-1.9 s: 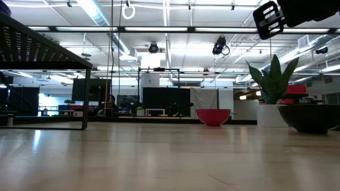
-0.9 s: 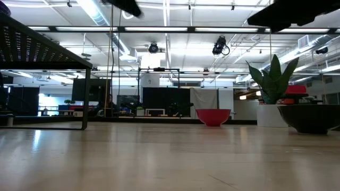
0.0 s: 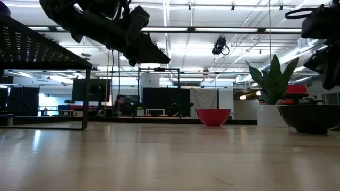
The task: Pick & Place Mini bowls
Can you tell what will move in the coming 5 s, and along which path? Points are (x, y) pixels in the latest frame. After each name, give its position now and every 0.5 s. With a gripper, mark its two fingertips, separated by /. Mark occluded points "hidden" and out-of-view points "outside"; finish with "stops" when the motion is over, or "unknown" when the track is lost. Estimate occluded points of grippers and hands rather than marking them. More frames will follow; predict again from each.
black bowl: (311, 119) (311, 119) (311, 119) (305, 102) (293, 59) (280, 17) (249, 2) (217, 5) (189, 8) (176, 10) (172, 9)
robot's left gripper: (169, 60)/(169, 59) (168, 60)/(168, 60) (168, 61)/(168, 61) (168, 61)/(168, 61) (168, 61)/(168, 61) (172, 47)/(172, 47) outside outside outside outside outside
robot's right gripper: (332, 84)/(323, 88) (314, 107)/(303, 105) (324, 115)/(313, 112) (327, 116)/(324, 115) outside outside outside outside (229, 5)/(227, 4) (220, 8)/(219, 7) (215, 2)/(213, 1)

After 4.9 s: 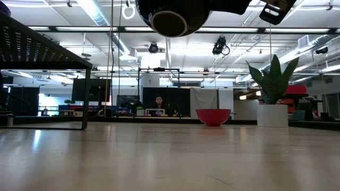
black bowl: (173, 9) (165, 8) (158, 9) (154, 9) (148, 6) hidden hidden hidden hidden hidden hidden
robot's right gripper: (216, 3)/(215, 2) (210, 0)/outside outside outside outside (273, 24)/(268, 25) (258, 20)/(253, 21) (247, 16)/(242, 17) (243, 5)/(239, 6) (242, 2)/(237, 2) (242, 2)/(237, 2)

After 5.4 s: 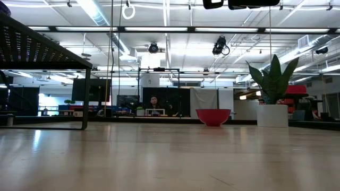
robot's left gripper: outside outside outside outside outside outside outside (153, 0)/(153, 0) (209, 46)/(209, 46) (227, 83)/(227, 83) (192, 75)/(192, 75)
robot's right gripper: (241, 1)/(237, 2) (242, 2)/(237, 2) (242, 2)/(237, 2) (242, 2)/(237, 2) (242, 2)/(237, 2) (242, 2)/(237, 2) (225, 20)/(223, 21) (248, 61)/(248, 61) (264, 84)/(264, 84) (249, 78)/(248, 78) (238, 78)/(238, 78)

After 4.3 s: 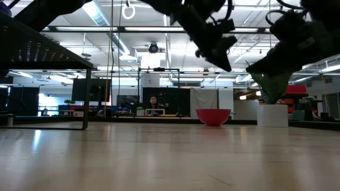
red bowl: (213, 117) (213, 117) (213, 117) (213, 117) (213, 117) (213, 117) (213, 117) (212, 117) (222, 112) (222, 91) (214, 69)
robot's left gripper: (228, 68)/(228, 68) (209, 73)/(209, 73) (186, 73)/(186, 73) (187, 73)/(187, 73) (189, 73)/(189, 73) (189, 74)/(190, 73) (190, 73)/(190, 73) (190, 73)/(190, 73) (191, 73)/(193, 71) (196, 63)/(191, 58) (197, 58)/(189, 52)
robot's right gripper: (246, 68)/(246, 68) (244, 79)/(244, 80) (227, 76)/(227, 76) (219, 102)/(215, 100) (217, 109)/(214, 107) (216, 109)/(214, 107) (216, 110)/(214, 109) (215, 110)/(214, 109) (226, 107)/(226, 107) (242, 53)/(242, 53) (236, 49)/(235, 50)

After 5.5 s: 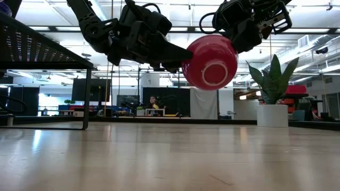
red bowl: (210, 63) (204, 55) (205, 53) (207, 53) (190, 12) hidden hidden hidden hidden hidden hidden
robot's left gripper: (196, 58)/(191, 54) (192, 44)/(190, 44) (195, 45)/(195, 45) (211, 58)/(211, 58) (192, 7)/(192, 7) outside outside outside outside outside outside
robot's right gripper: (232, 43)/(232, 43) (226, 35)/(223, 36) outside outside (240, 38)/(240, 38) (243, 37)/(243, 37) (242, 35)/(242, 35) (242, 31)/(242, 32) (242, 30)/(242, 30) (242, 29)/(242, 29) (242, 25)/(241, 26)

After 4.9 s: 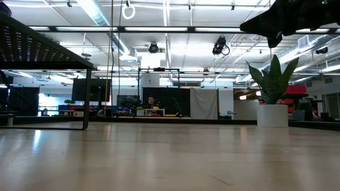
robot's left gripper: outside outside outside outside outside outside (189, 12)/(189, 11) outside (84, 2)/(84, 2) (90, 31)/(90, 31) (89, 44)/(89, 44)

